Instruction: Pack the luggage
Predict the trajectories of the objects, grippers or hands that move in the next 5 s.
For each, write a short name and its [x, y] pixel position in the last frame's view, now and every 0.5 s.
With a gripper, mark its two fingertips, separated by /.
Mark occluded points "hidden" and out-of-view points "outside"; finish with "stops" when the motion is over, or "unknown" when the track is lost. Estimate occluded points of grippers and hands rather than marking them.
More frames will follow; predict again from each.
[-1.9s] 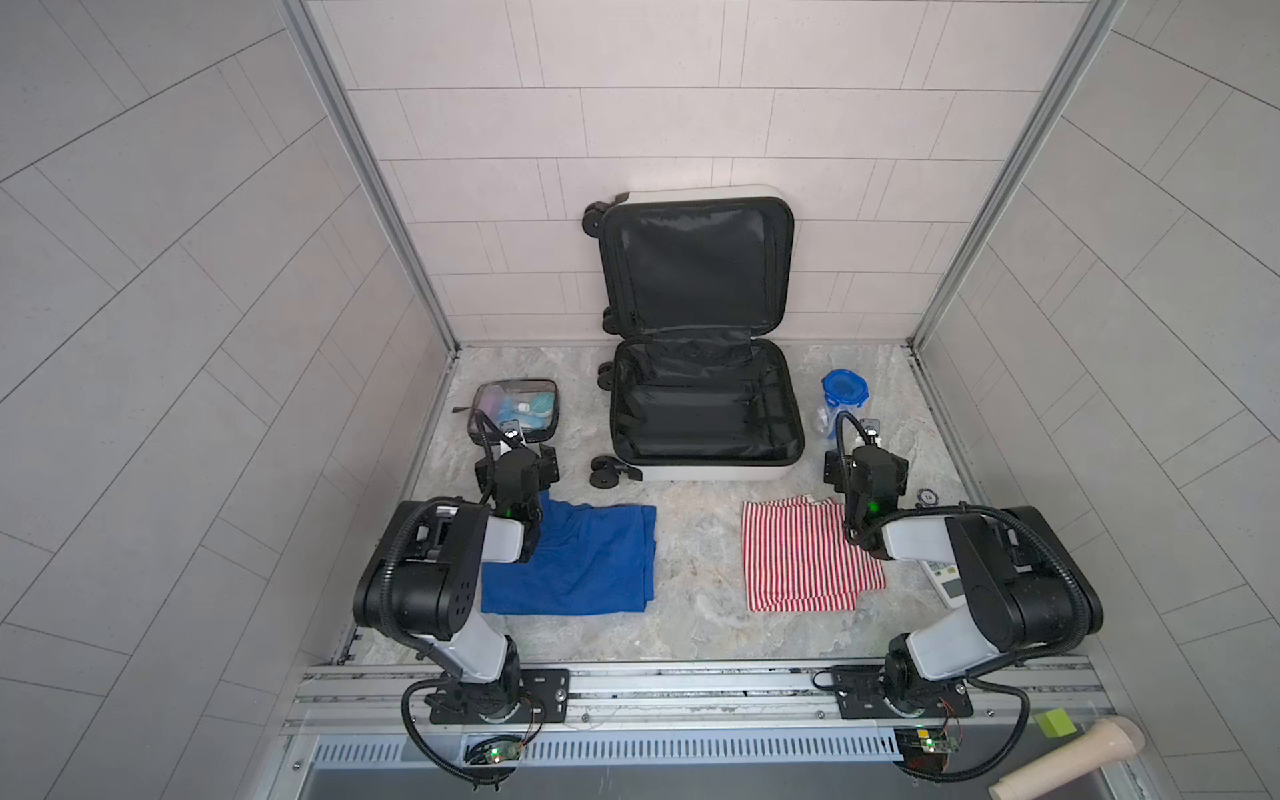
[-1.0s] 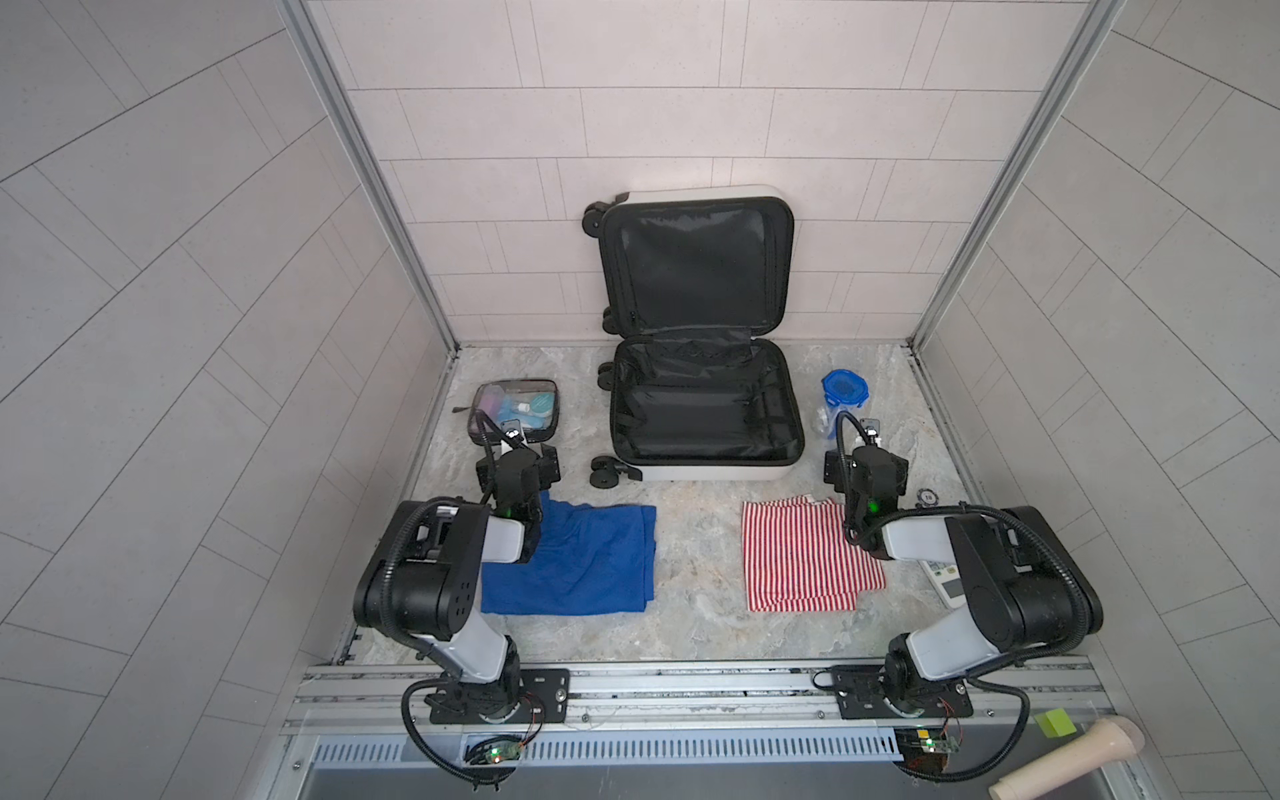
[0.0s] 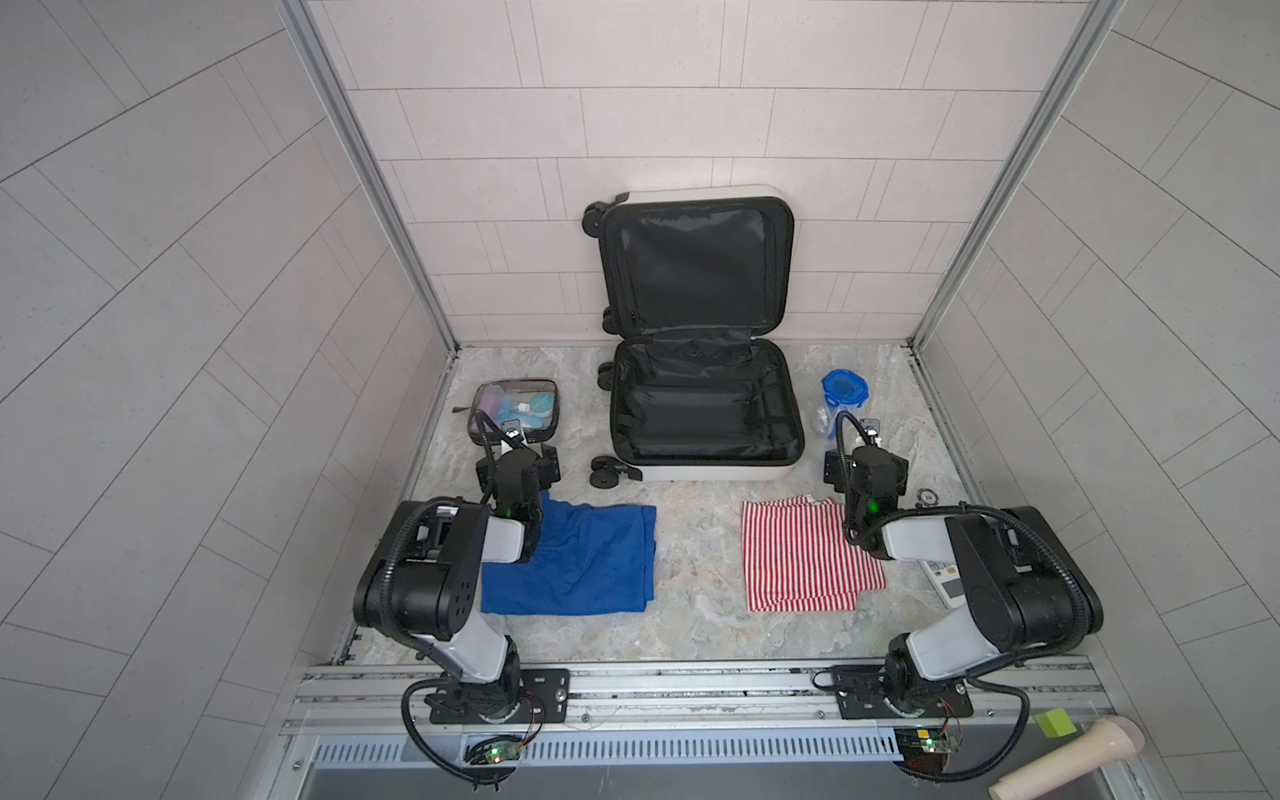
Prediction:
red and white striped shirt: [808, 554] [808, 554] [808, 554] [808, 554] [808, 554] [808, 554] [797, 554] [768, 560] stops
left gripper: [522, 452]/[544, 452] [522, 452]/[544, 452] [507, 440]/[537, 442] [513, 390]/[534, 423] [593, 463]/[602, 490] [652, 533]/[653, 558] [667, 538]/[665, 566] [650, 534]/[650, 559] [675, 534]/[673, 559] [702, 537]/[697, 562] [713, 542]/[707, 565]
right gripper: [836, 458]/[858, 456] [836, 458]/[858, 456] [843, 445]/[868, 440] [850, 440]/[864, 414] [797, 514]/[801, 489] [762, 565]/[764, 541] [734, 572]/[734, 561] [704, 575]/[704, 567] [751, 570]/[753, 553] [798, 568]/[804, 544] [796, 581]/[802, 557]

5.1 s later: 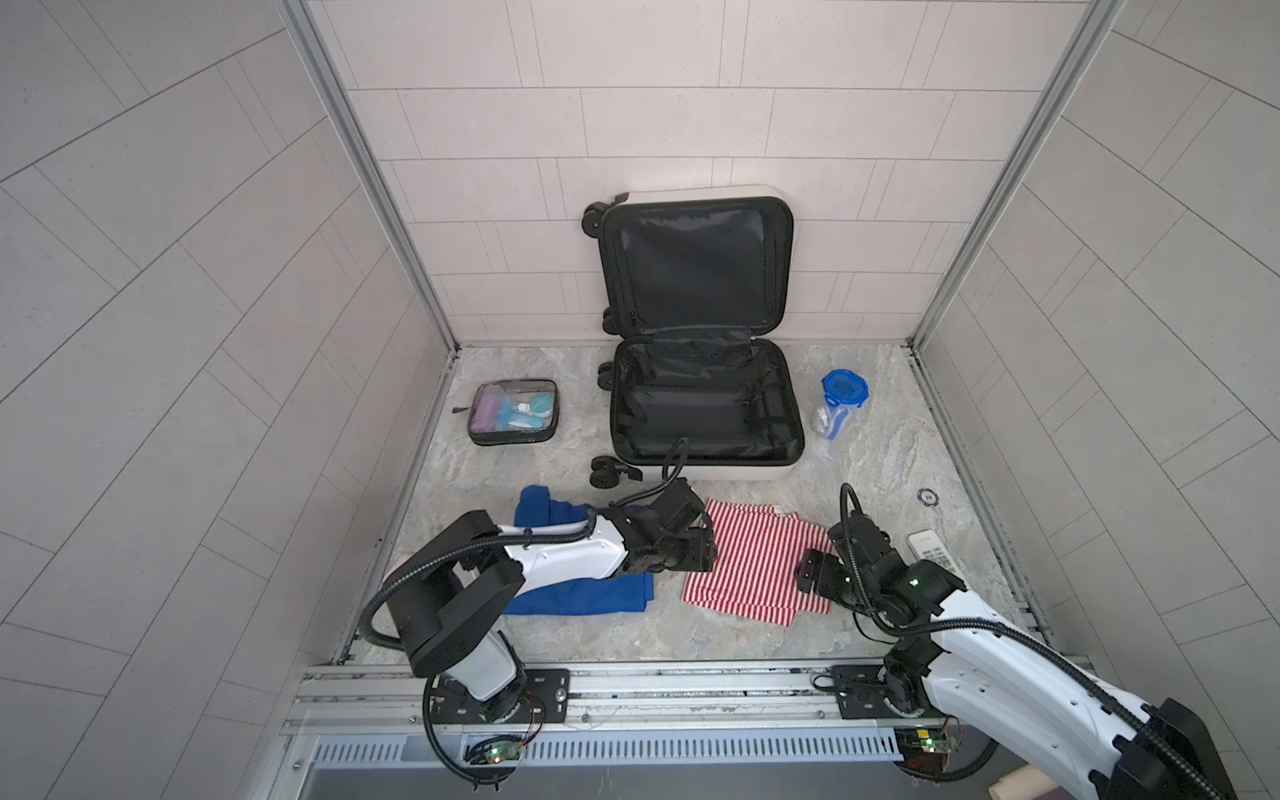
red and white striped shirt: [762, 562] [764, 562] [764, 561] [756, 537] [738, 484] [708, 415] [690, 412] stops
left gripper: [716, 544]/[710, 566] [727, 547]/[723, 564] [732, 553]/[730, 559] [730, 535]/[728, 541] [716, 489]/[714, 495] [688, 416]/[686, 422] [677, 407]/[675, 413] [658, 408]/[656, 414] [656, 412]/[654, 418] [656, 406]/[650, 424] [652, 372]/[646, 393]
right gripper: [796, 584]/[802, 560] [793, 574]/[797, 557] [797, 568]/[799, 562] [785, 537]/[787, 531] [764, 480]/[764, 474] [736, 409]/[736, 403] [717, 396]/[717, 390] [706, 402]/[706, 396] [734, 388]/[728, 370] [760, 386]/[754, 364] [756, 418]/[752, 394]

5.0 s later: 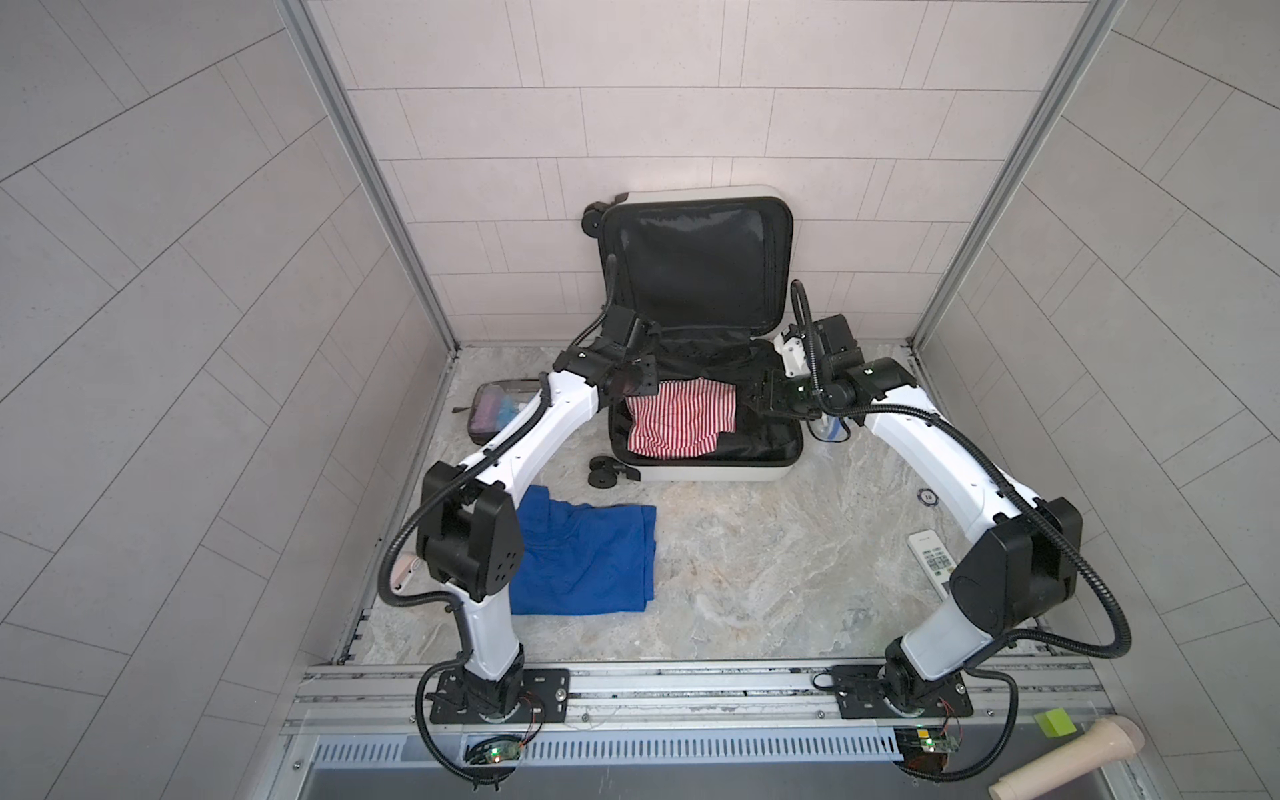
folded blue shirt: [570, 556] [570, 556] [570, 556] [570, 556] [573, 557] [594, 562] [674, 558] [676, 556] [676, 556] [676, 559] [682, 538]
left gripper: [654, 372]/[648, 392] [626, 372]/[624, 404] [592, 472]/[596, 502] [570, 527]/[570, 549] [573, 547]/[573, 569] [580, 538]/[580, 562] [592, 542]/[598, 570] [614, 538]/[618, 564] [635, 538]/[636, 558] [638, 551]/[638, 558] [644, 529]/[644, 535]
right gripper: [760, 414]/[756, 390] [704, 478]/[702, 456] [656, 550]/[650, 526] [638, 574]/[636, 551] [630, 572]/[630, 560] [662, 572]/[662, 564] [740, 564]/[740, 556] [732, 566]/[732, 558] [730, 562]/[730, 554] [728, 559]/[728, 551] [731, 528]/[731, 521]

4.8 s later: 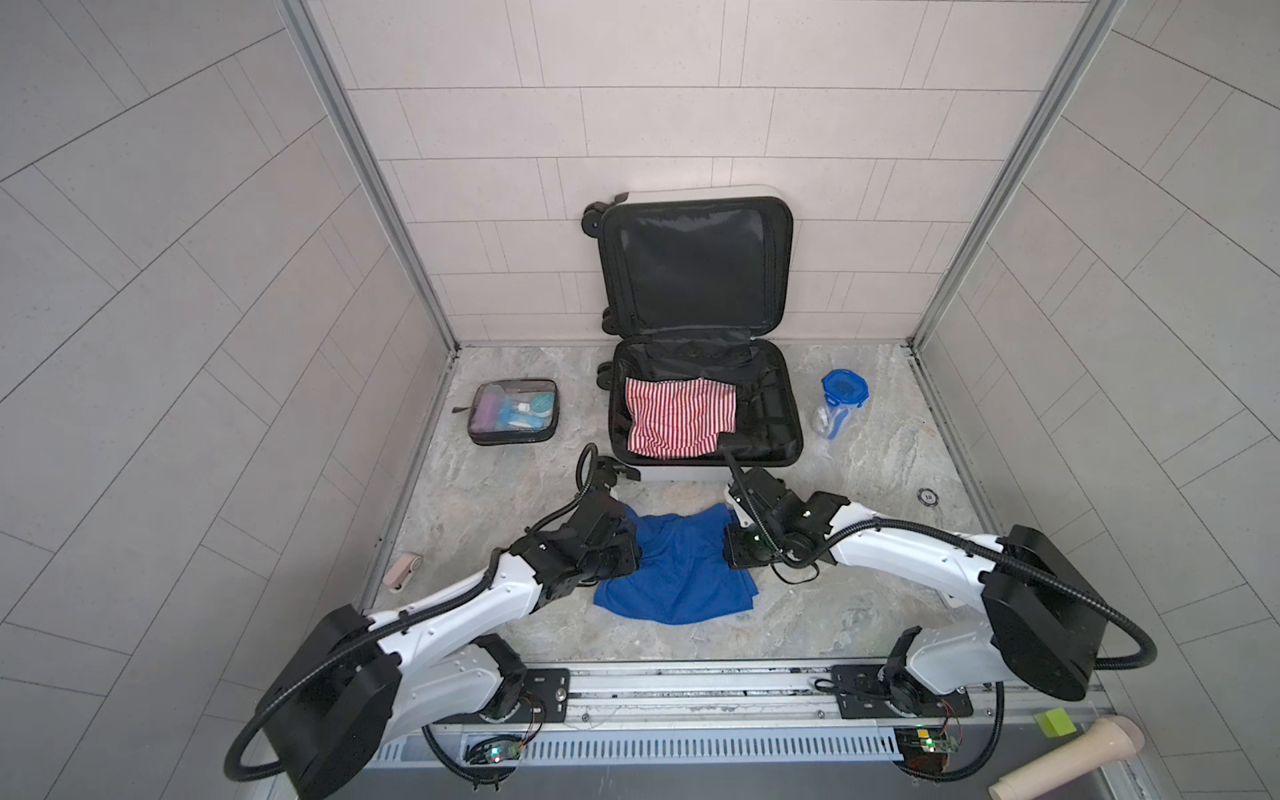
folded blue shirt: [676, 564] [693, 486] [701, 416] [693, 401] stops
left gripper: [636, 554]/[636, 560] [659, 478]/[659, 484] [671, 408]/[671, 414] [658, 389]/[657, 395] [648, 392]/[646, 398] [651, 385]/[645, 396] [653, 378]/[644, 395] [656, 373]/[646, 392] [659, 370]/[649, 389] [662, 365]/[652, 385] [647, 351]/[637, 371]
right gripper: [728, 554]/[728, 546] [738, 477]/[738, 470] [739, 402]/[739, 396] [731, 380]/[731, 374] [728, 386]/[728, 380] [728, 388]/[728, 382] [728, 389]/[728, 383] [720, 394]/[720, 387] [709, 399]/[707, 390] [699, 405]/[696, 395] [702, 413]/[698, 399]

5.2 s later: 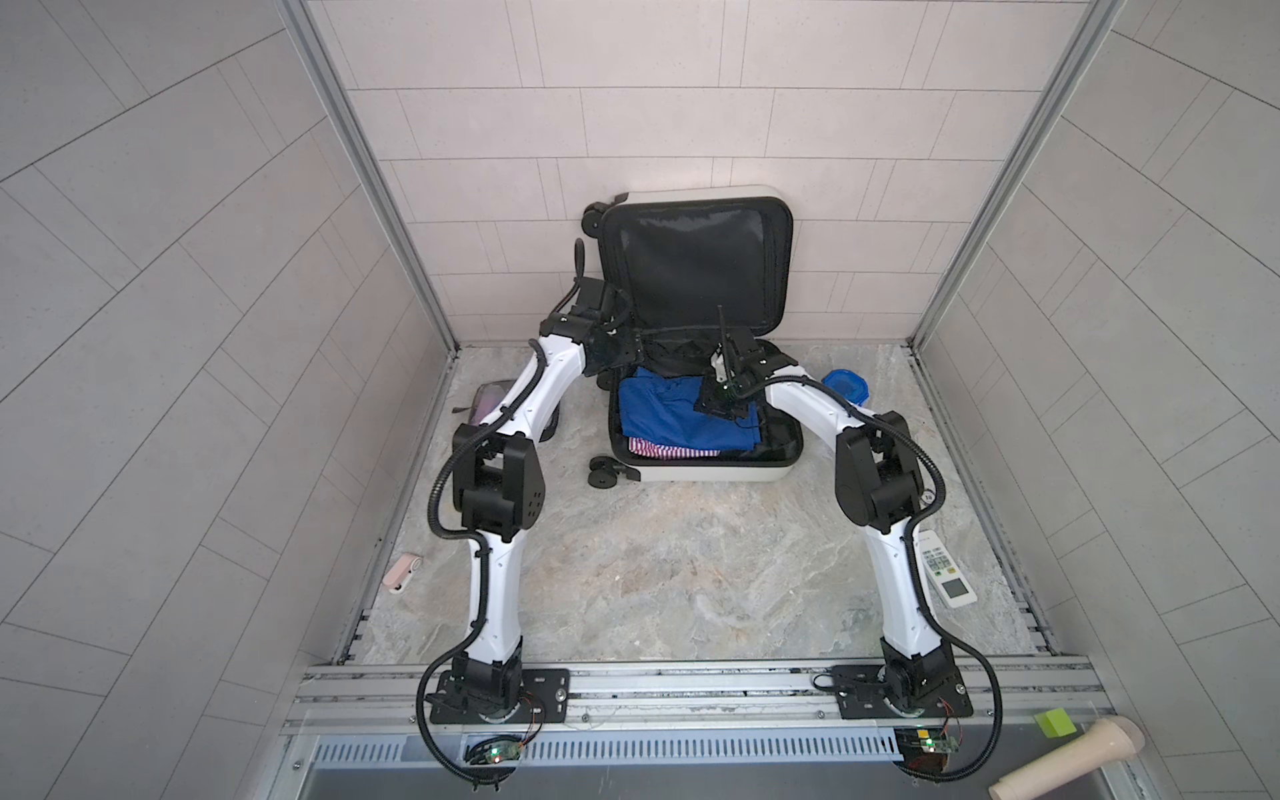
clear toiletry bag with black trim: [514, 410] [514, 410] [514, 410] [514, 410] [514, 410] [514, 410] [514, 410] [518, 410] [519, 420] [519, 449] [517, 491]
left gripper: [640, 346]/[630, 366] [668, 382]/[658, 400] [668, 390]/[658, 408] [613, 372]/[604, 394] [526, 405]/[513, 428] [477, 410]/[463, 433] [482, 408]/[471, 427] [482, 414]/[478, 422] [481, 426]/[477, 434] [481, 449]/[477, 457] [483, 481]/[479, 489]
right gripper: [702, 414]/[698, 400] [706, 384]/[702, 368] [788, 362]/[790, 340] [808, 396]/[806, 372] [794, 433]/[790, 409] [737, 479]/[731, 455] [730, 484]/[723, 460] [722, 483]/[716, 460] [712, 481]/[705, 458] [693, 487]/[685, 465] [668, 498]/[660, 477]

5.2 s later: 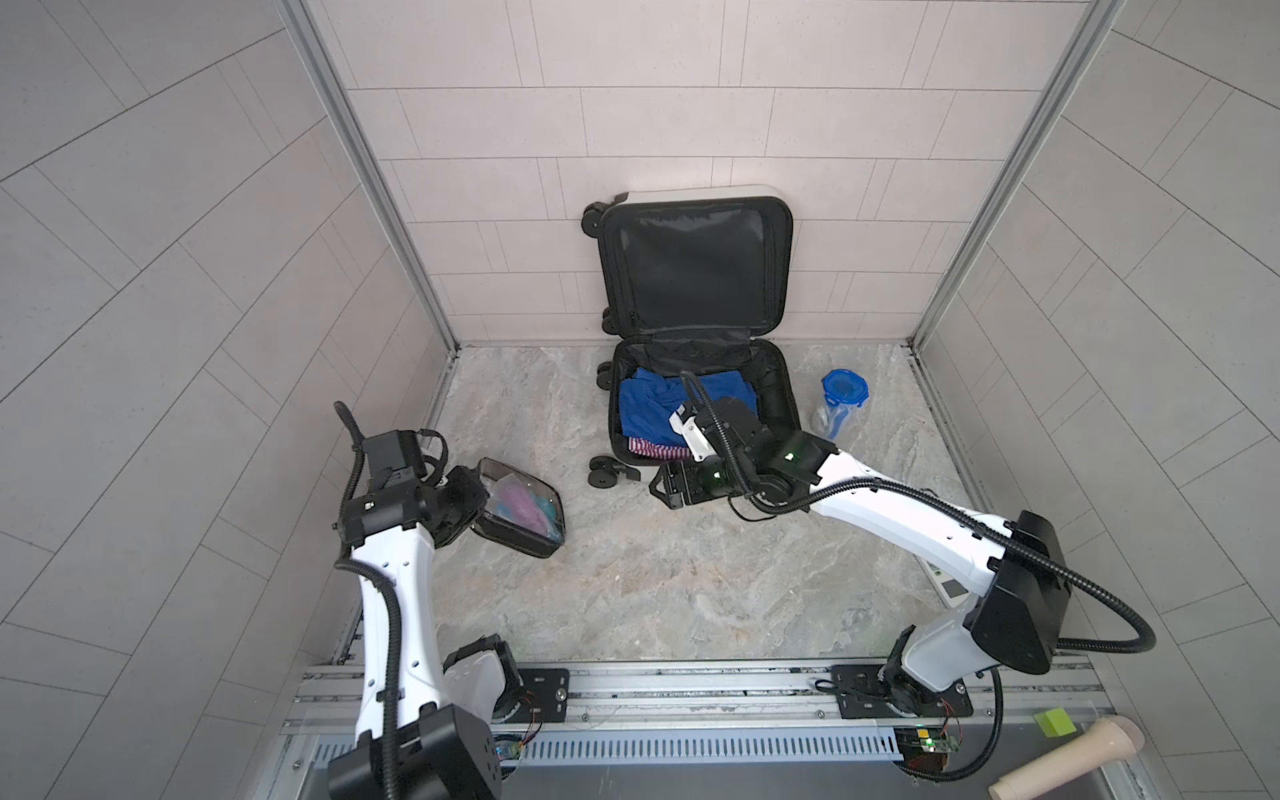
clear toiletry bag with black trim: [516, 508] [561, 540] [604, 559] [634, 557] [642, 556] [647, 556] [655, 527] [680, 444] [691, 405] [686, 410] [682, 414]
left gripper: [484, 494]/[480, 502] [520, 544]/[518, 552] [560, 571]/[558, 579] [593, 564]/[593, 572] [605, 558]/[605, 566] [611, 554]/[611, 562] [618, 521]/[618, 529] [645, 439]/[644, 447] [660, 400]/[657, 408] stops
right gripper: [658, 502]/[650, 482] [659, 522]/[654, 501] [665, 539]/[662, 517] [678, 547]/[676, 526] [684, 551]/[682, 534] [688, 552]/[687, 541] [702, 527]/[702, 519] [730, 450]/[730, 442] [739, 408]/[739, 400] [729, 408]/[729, 400] [722, 408]/[722, 400]

